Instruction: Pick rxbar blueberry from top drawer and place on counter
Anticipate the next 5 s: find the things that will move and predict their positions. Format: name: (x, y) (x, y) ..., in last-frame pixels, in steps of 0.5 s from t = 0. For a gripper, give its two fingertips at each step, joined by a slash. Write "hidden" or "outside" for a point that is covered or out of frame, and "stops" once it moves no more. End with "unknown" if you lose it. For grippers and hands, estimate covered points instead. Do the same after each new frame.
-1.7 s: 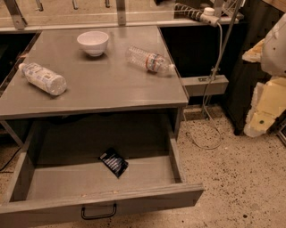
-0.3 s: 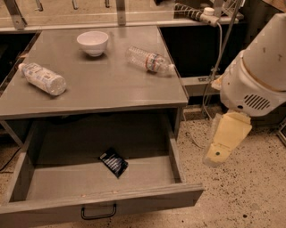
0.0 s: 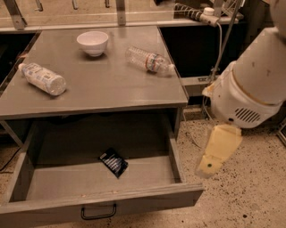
robot gripper with yellow fingers: (202, 175)/(204, 92) (174, 192)/(177, 110) (164, 198)/(168, 116) (152, 188)/(162, 118) (140, 184)/(153, 123) (127, 184)/(142, 130) (119, 186)/(135, 137) (114, 189)/(131, 142) (111, 187)/(127, 144) (106, 184)/(123, 144) (105, 181)/(122, 141)

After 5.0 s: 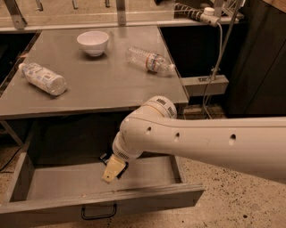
robot gripper with yellow fingers: (105, 181)/(122, 141) (101, 183)/(120, 144) (96, 185)/(118, 147) (93, 186)/(117, 149) (94, 186)/(118, 149) (96, 185)/(120, 149) (97, 185)/(121, 150) (98, 185)/(122, 151) (99, 186)/(122, 152) (100, 186)/(122, 153) (102, 178)/(117, 157)

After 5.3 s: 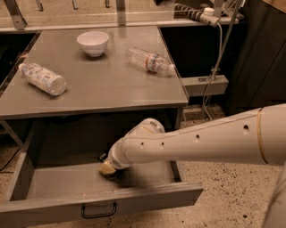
dark blue rxbar wrapper: (113, 163) (112, 164) (112, 164) (112, 164) (113, 162) (114, 155) (116, 147) (120, 143) (125, 138) (128, 131) (130, 124)
robot gripper with yellow fingers: (103, 172)/(114, 159) (104, 169)/(111, 161) (105, 168)/(111, 162) (105, 167)/(111, 162) (105, 165)/(111, 159) (105, 158)/(110, 152) (106, 151)/(111, 145) (110, 147)/(114, 140) (115, 143)/(119, 137) (118, 137)/(121, 130) (119, 129)/(123, 122)

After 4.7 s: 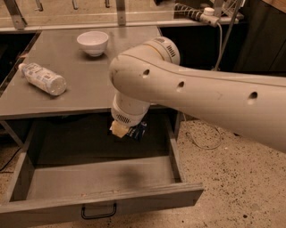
dark blue rxbar wrapper: (129, 129) (130, 121) (132, 112) (122, 100) (114, 91) (112, 89) (109, 86) stops
robot gripper with yellow fingers: (118, 134)/(122, 128) (120, 126)/(123, 119) (121, 117)/(125, 110) (112, 106)/(116, 99) (105, 95)/(109, 89) (103, 93)/(106, 86) (100, 91)/(104, 84) (99, 89)/(103, 82) (99, 89)/(103, 82) (99, 89)/(103, 82) (95, 97)/(105, 75)

